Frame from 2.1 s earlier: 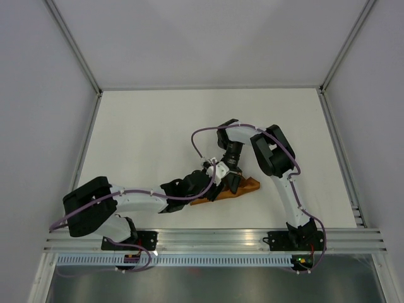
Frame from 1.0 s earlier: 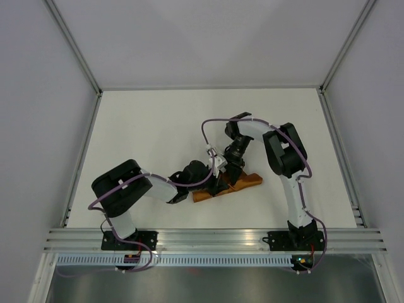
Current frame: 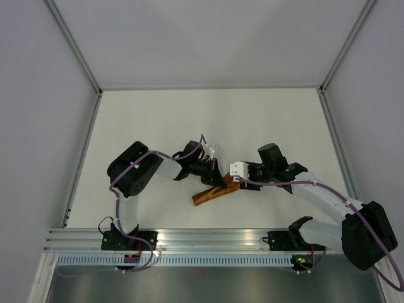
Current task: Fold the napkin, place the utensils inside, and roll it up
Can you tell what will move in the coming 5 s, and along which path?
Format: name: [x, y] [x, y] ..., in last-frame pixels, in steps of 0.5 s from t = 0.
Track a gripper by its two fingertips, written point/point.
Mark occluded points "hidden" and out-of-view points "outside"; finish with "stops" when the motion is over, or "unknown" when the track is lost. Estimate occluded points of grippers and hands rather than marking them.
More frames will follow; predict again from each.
brown rolled napkin: [224, 188] [223, 191] [222, 189] [224, 181] [223, 179] [222, 177] [223, 175] [226, 174] [230, 175] [231, 177] [229, 180]
robot's left gripper: [226, 187]/[226, 187] [225, 191]/[225, 191] [225, 191]/[225, 191] [208, 182]/[214, 182] [207, 173]/[215, 179] [223, 173]/[229, 181] [226, 175]/[230, 183] [228, 177]/[228, 177] [232, 179]/[232, 179] [234, 179]/[234, 179] [232, 188]/[232, 188]
robot's right gripper: [242, 185]/[241, 173] [237, 192]/[235, 179] [235, 193]/[234, 189] [235, 183]/[234, 181] [233, 179]/[233, 179] [233, 180]/[233, 179] [234, 180]/[234, 179] [235, 179]/[235, 177] [241, 146]/[244, 141] [262, 132]/[267, 127] [259, 159]/[262, 148]

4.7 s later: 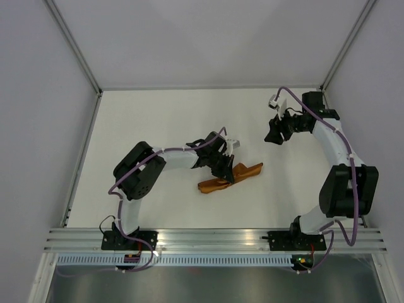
brown rolled napkin: [230, 178] [228, 182] [225, 186] [224, 175] [224, 169] [224, 169] [226, 169] [226, 168] [226, 167] [228, 168] [230, 168]
robot's left gripper: [233, 183]/[233, 183] [230, 190]/[230, 190] [230, 191]/[230, 191] [226, 190]/[228, 190] [217, 166]/[223, 167] [215, 161]/[222, 166] [215, 157]/[221, 160] [214, 161]/[217, 162] [214, 163]/[214, 163] [217, 169]/[217, 169] [220, 172]/[220, 172]
robot's right gripper: [265, 140]/[270, 132] [250, 182]/[250, 168] [241, 188]/[239, 174] [239, 180]/[239, 179] [239, 170]/[239, 169] [239, 173]/[239, 173] [239, 174]/[239, 172] [238, 171]/[239, 170] [238, 165]/[240, 164] [238, 152]/[242, 150] [241, 141]/[246, 137]

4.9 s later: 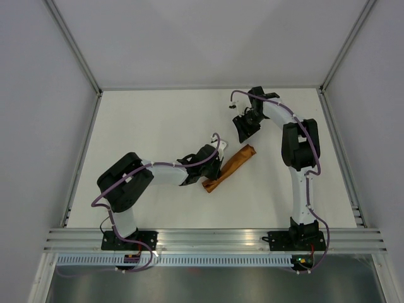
brown rolled napkin: [230, 168] [230, 169] [231, 170] [231, 171] [232, 171] [235, 172] [238, 173] stops
robot's left gripper: [219, 172]/[219, 172] [220, 173]/[220, 173] [221, 173]/[221, 173] [222, 174]/[222, 174] [224, 175]/[224, 175] [230, 179]/[230, 179] [232, 180]/[232, 180] [229, 182]/[229, 182] [211, 168]/[214, 169] [200, 147]/[206, 148] [189, 149]/[195, 152]
robot's right gripper: [241, 142]/[246, 138] [246, 135]/[252, 130] [260, 137]/[266, 132] [258, 164]/[260, 162] [252, 170]/[253, 169] [249, 162]/[251, 162] [249, 161]/[250, 160] [248, 159]/[249, 158] [252, 154]/[254, 152] [293, 128]/[304, 124] [293, 133]/[314, 129]

